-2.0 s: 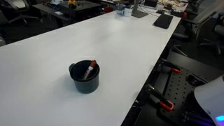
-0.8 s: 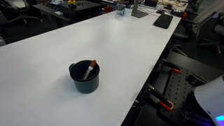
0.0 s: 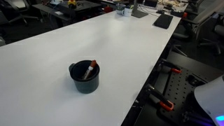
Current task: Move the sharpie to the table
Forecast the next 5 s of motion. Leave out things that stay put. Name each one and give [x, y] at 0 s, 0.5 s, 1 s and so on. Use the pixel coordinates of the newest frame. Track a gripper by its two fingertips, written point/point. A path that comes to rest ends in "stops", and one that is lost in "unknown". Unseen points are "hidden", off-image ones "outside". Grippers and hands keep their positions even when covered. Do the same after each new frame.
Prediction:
gripper: [139, 3]/outside [141, 27]/[160, 28] [129, 32]/[148, 34] [112, 48]/[131, 53] [103, 53]/[121, 60] [100, 53]/[117, 60] [98, 54]/[113, 61] [99, 57]/[114, 65] [95, 57]/[110, 65] [88, 53]/[102, 61] [88, 58]/[99, 64]

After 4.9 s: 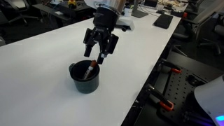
red-capped white marker: [88, 72] [88, 72] [89, 73] [89, 73] [89, 72] [87, 68] [84, 53] [80, 34] [81, 29] [86, 37] [93, 47]
gripper: [88, 56]/[100, 63] [89, 61]/[98, 66] [91, 63]/[94, 65] [91, 63]/[94, 65] [91, 63]/[94, 64] [89, 59]/[91, 61] [84, 45]/[86, 47] [79, 16]/[80, 17] [80, 13]/[80, 14] [85, 28]/[86, 29] [88, 37]/[88, 37]

